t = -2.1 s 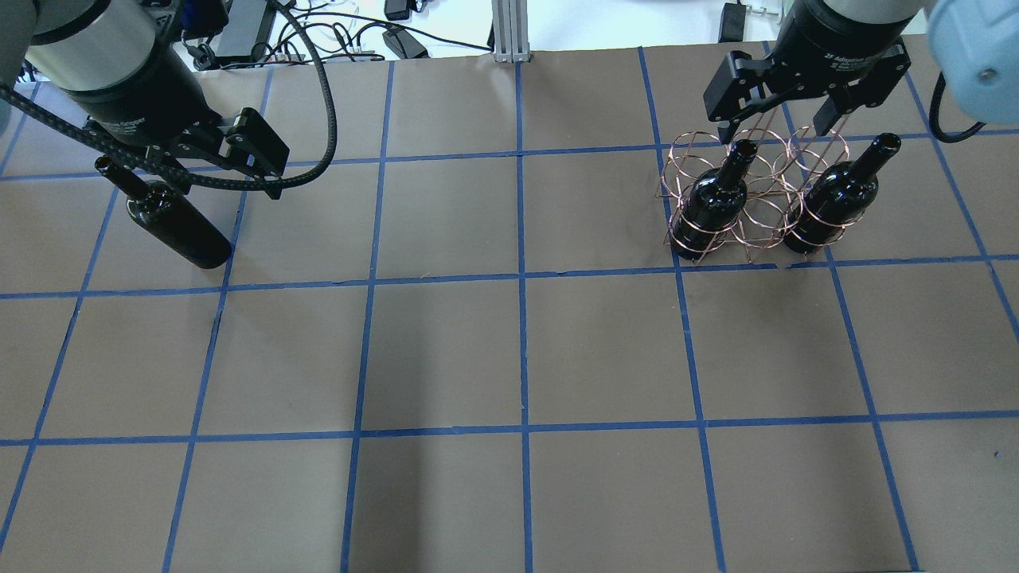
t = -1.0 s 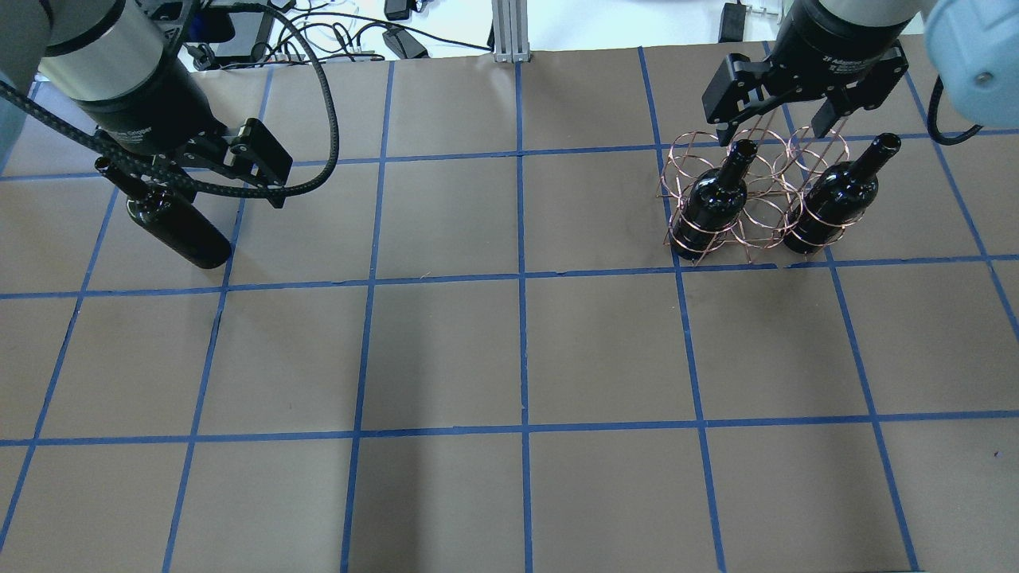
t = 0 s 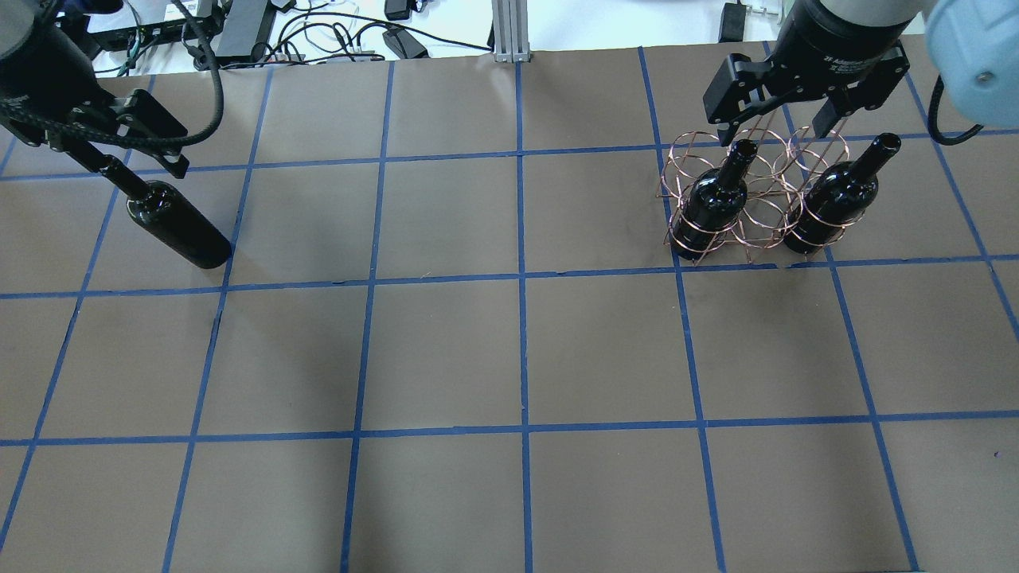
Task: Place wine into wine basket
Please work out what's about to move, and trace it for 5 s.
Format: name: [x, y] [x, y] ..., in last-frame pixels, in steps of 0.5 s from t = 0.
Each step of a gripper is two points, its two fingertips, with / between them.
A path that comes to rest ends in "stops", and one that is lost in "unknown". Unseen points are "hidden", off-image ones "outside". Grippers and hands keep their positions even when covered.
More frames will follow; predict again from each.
dark wine bottle: [172, 218] [172, 218] [172, 218] [172, 218] [172, 218] [172, 218] [172, 218] [172, 218] [177, 213] [190, 205] [250, 187]
robot's left gripper: [103, 166]/[182, 171] [65, 133]/[138, 135] [74, 136]/[136, 136] [90, 155]/[147, 155] [104, 170]/[154, 169] [113, 173]/[153, 172] [112, 181]/[144, 181] [119, 185]/[141, 185] [123, 180]/[143, 180] [138, 162]/[160, 164] [201, 149]/[225, 150]

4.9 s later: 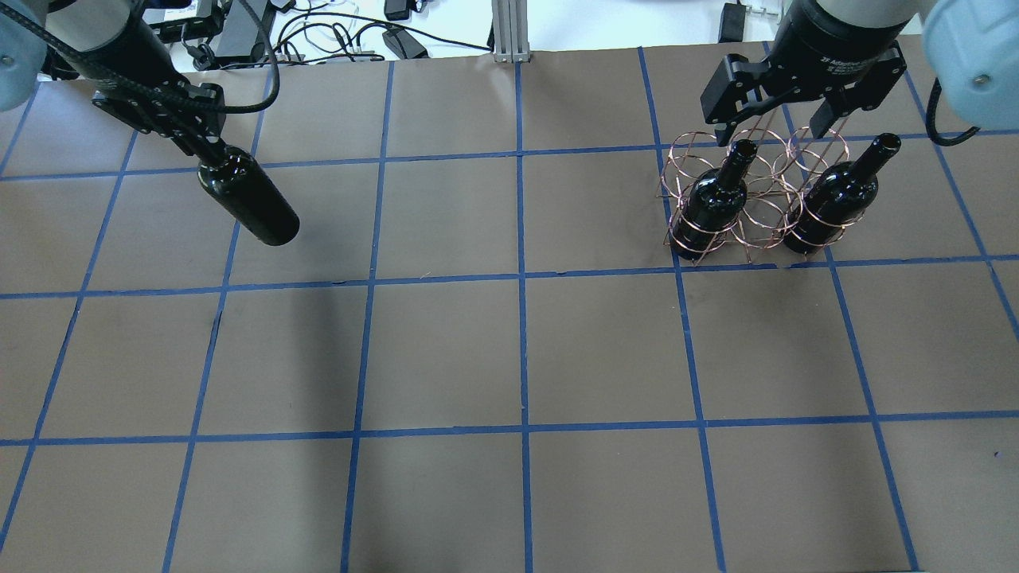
dark wine bottle: [242, 188] [293, 186] [352, 203] [451, 257] [469, 276] [485, 320] [489, 336] [490, 345] stops
robot's left gripper: [193, 150]/[217, 151] [261, 148]/[286, 148] [350, 169]/[376, 167] [427, 225]/[453, 223] [452, 262]/[479, 262] [463, 291]/[489, 292] [466, 306]/[492, 307] [467, 311]/[493, 312] [456, 303]/[514, 304] [441, 252]/[520, 248] [345, 168]/[425, 162]

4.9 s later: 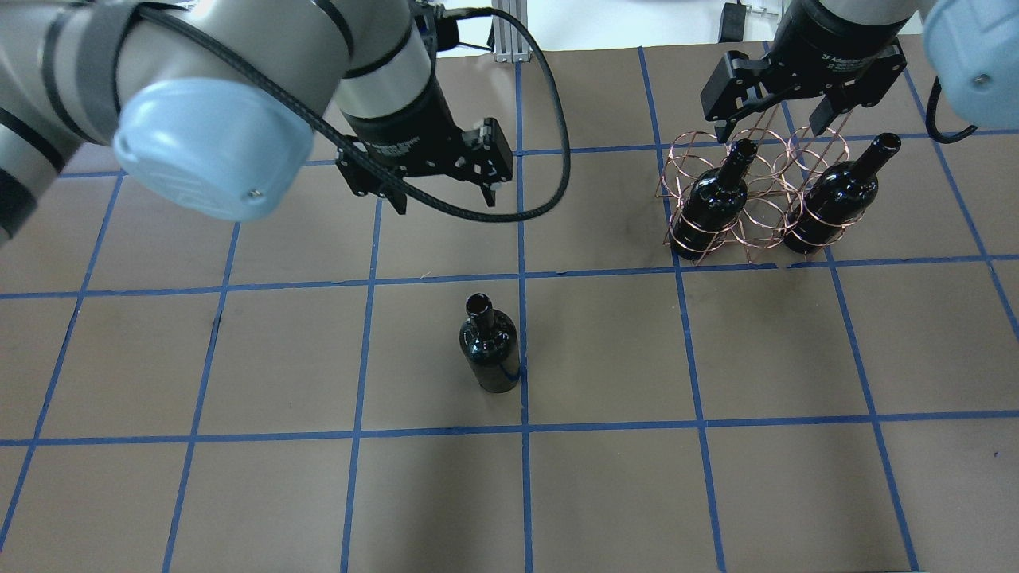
dark wine bottle: [490, 345] [490, 346] [490, 347] [490, 347] [490, 347] [493, 342] [497, 332] [502, 321] [553, 293] [678, 236] [802, 179]
robot's left gripper: [362, 176]/[443, 169] [221, 142]/[300, 146] [178, 154]/[259, 158] [175, 162]/[259, 160] [179, 169]/[263, 167] [183, 174]/[266, 167] [179, 175]/[263, 165] [171, 175]/[257, 165] [147, 199]/[240, 189] [131, 207]/[228, 196] [132, 206]/[230, 197]
robot's right gripper: [727, 130]/[813, 123] [713, 131]/[798, 127] [625, 158]/[708, 163] [493, 238]/[572, 250] [449, 299]/[520, 307] [465, 308]/[521, 313] [487, 308]/[519, 311] [493, 293]/[519, 296] [569, 236]/[598, 240] [751, 174]/[784, 174] [850, 121]/[884, 123]

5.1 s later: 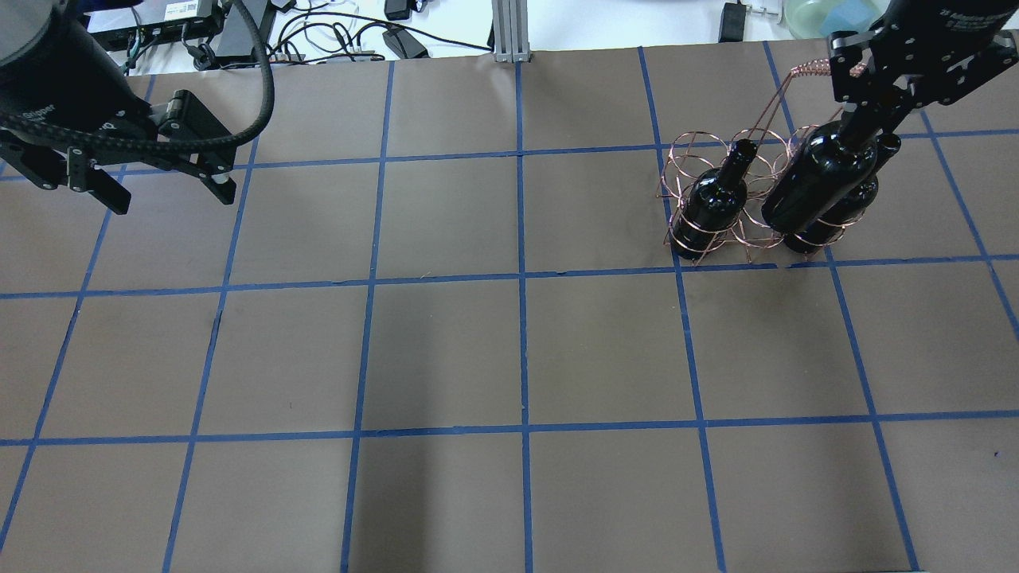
dark wine bottle: [822, 170] [814, 161] [807, 151] [804, 160] [799, 171] [788, 188] [778, 199] stops
robot's left gripper: [133, 205]/[231, 195] [134, 206]/[231, 196] [121, 205]/[221, 195] [114, 209]/[215, 198] [105, 205]/[208, 195] [96, 202]/[201, 193] [98, 205]/[203, 195] [102, 208]/[206, 198] [104, 209]/[208, 199] stops
robot's right gripper: [852, 116]/[886, 117] [836, 99]/[868, 101] [839, 101]/[870, 104] [836, 108]/[866, 111] [828, 119]/[857, 121] [811, 139]/[838, 141] [796, 160]/[822, 162] [798, 130]/[859, 131] [799, 117]/[890, 118] [753, 143]/[847, 143] [758, 138]/[858, 138]

